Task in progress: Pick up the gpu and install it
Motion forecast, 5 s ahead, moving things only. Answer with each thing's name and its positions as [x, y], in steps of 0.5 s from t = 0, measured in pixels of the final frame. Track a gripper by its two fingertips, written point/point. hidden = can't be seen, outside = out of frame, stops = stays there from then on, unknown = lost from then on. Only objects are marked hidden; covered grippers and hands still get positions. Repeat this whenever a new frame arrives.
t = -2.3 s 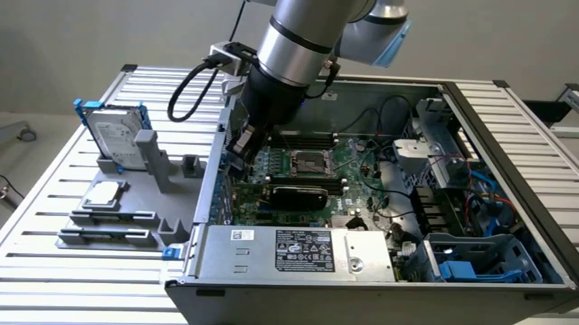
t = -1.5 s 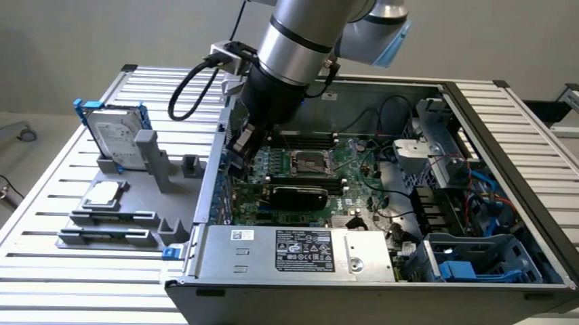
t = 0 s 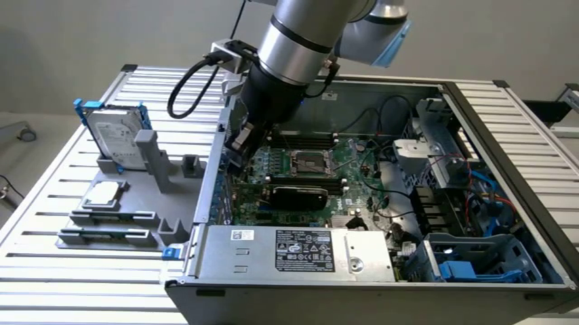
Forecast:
gripper: [235, 172]/[235, 172] [235, 171]/[235, 171] [235, 171]/[235, 171] [234, 172]/[234, 172] [234, 172]/[234, 173] [234, 173]/[234, 173] [235, 174]/[234, 174] [235, 173]/[235, 174] [236, 169]/[236, 169] [240, 168]/[240, 169] [248, 171]/[248, 171]

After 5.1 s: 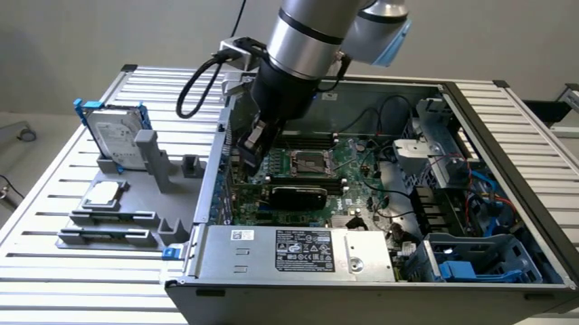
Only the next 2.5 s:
gripper: [250, 172]/[250, 172] [261, 175]/[260, 175] [269, 176]/[269, 176] [275, 174]/[275, 175] [277, 171]/[277, 172] [277, 170]/[277, 170]

